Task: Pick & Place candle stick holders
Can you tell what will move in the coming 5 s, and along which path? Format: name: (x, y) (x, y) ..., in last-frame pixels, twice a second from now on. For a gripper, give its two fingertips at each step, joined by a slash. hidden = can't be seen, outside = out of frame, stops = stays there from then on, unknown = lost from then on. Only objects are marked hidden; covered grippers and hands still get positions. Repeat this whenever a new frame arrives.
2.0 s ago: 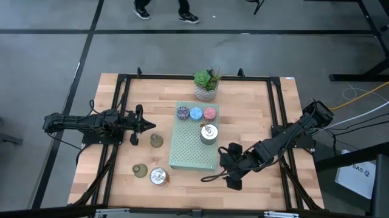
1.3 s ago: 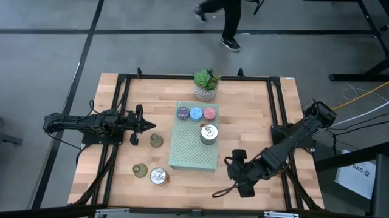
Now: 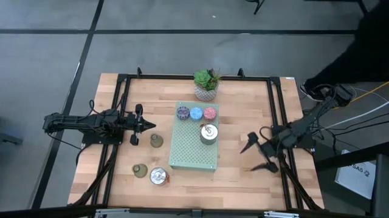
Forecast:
robot's left gripper: (156, 126)/(156, 126) (156, 126)/(156, 126) (156, 126)/(156, 126) (156, 124)/(156, 124) (152, 124)/(151, 124) (157, 129)/(154, 135) (163, 137)/(156, 148) (167, 152)/(159, 163) (166, 170)/(157, 179) (165, 174)/(163, 186) (154, 172)/(158, 181)
robot's right gripper: (250, 171)/(240, 154) (240, 145)/(236, 128) (239, 138)/(237, 121) (238, 130)/(239, 114) stops

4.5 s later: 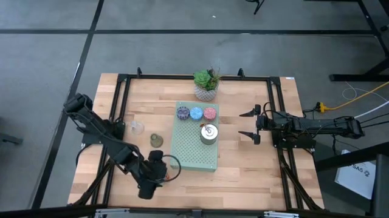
robot's left gripper: (165, 174)/(163, 186) (154, 172)/(158, 181) (154, 164)/(159, 173) (156, 163)/(160, 172) (154, 163)/(161, 177) (153, 168)/(160, 183) (157, 171)/(163, 186) (160, 173)/(165, 189) stops

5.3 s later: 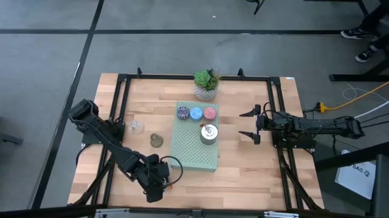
orange candle jar with silver lid: (161, 180) (162, 181) (162, 181) (162, 182) (161, 184) (161, 186) (161, 186) (161, 190) stops
robot's left gripper: (163, 174)/(164, 192) (160, 171)/(162, 189) (161, 174)/(162, 191) (160, 178)/(161, 195) (162, 181)/(162, 198) (162, 183)/(162, 201) (164, 181)/(164, 199) (164, 184)/(161, 203) (163, 185)/(159, 204) (164, 183)/(160, 201) (166, 183)/(164, 201)

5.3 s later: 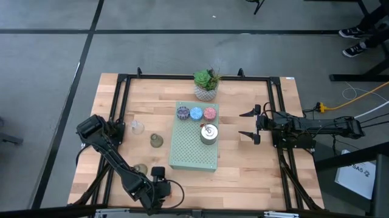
orange candle jar with silver lid: (162, 190) (163, 188) (162, 188) (159, 186) (154, 175) (158, 160) (166, 144) (172, 133) (178, 130) (182, 131) (185, 132)
robot's left gripper: (168, 182)/(165, 200) (169, 182)/(167, 197) (167, 183)/(165, 198) (162, 178)/(162, 195) (157, 165)/(157, 181) (161, 149)/(162, 165) (170, 132)/(170, 147) (174, 121)/(174, 136) (183, 122)/(181, 136) (188, 122)/(185, 136) (189, 123)/(187, 137)

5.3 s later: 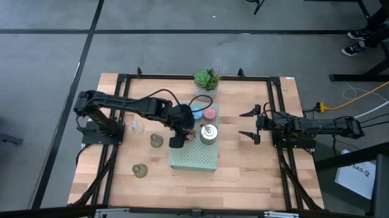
robot's left gripper: (191, 125)/(189, 139) (191, 123)/(189, 139) (191, 123)/(189, 138) (191, 123)/(189, 138) (191, 123)/(189, 138) (192, 123)/(190, 138) (192, 122)/(190, 138) (194, 121)/(192, 137) (192, 116)/(192, 133) (185, 111)/(187, 129) (173, 115)/(177, 132)

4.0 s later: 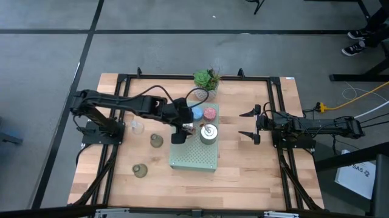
robot's left gripper: (192, 116)/(192, 133) (185, 111)/(187, 129) (173, 115)/(177, 132) (160, 124)/(168, 139) (161, 125)/(167, 140) (162, 124)/(169, 139) (156, 125)/(162, 142) (155, 128)/(160, 146) (150, 134)/(151, 145) (153, 136)/(154, 146) (156, 139)/(156, 146)

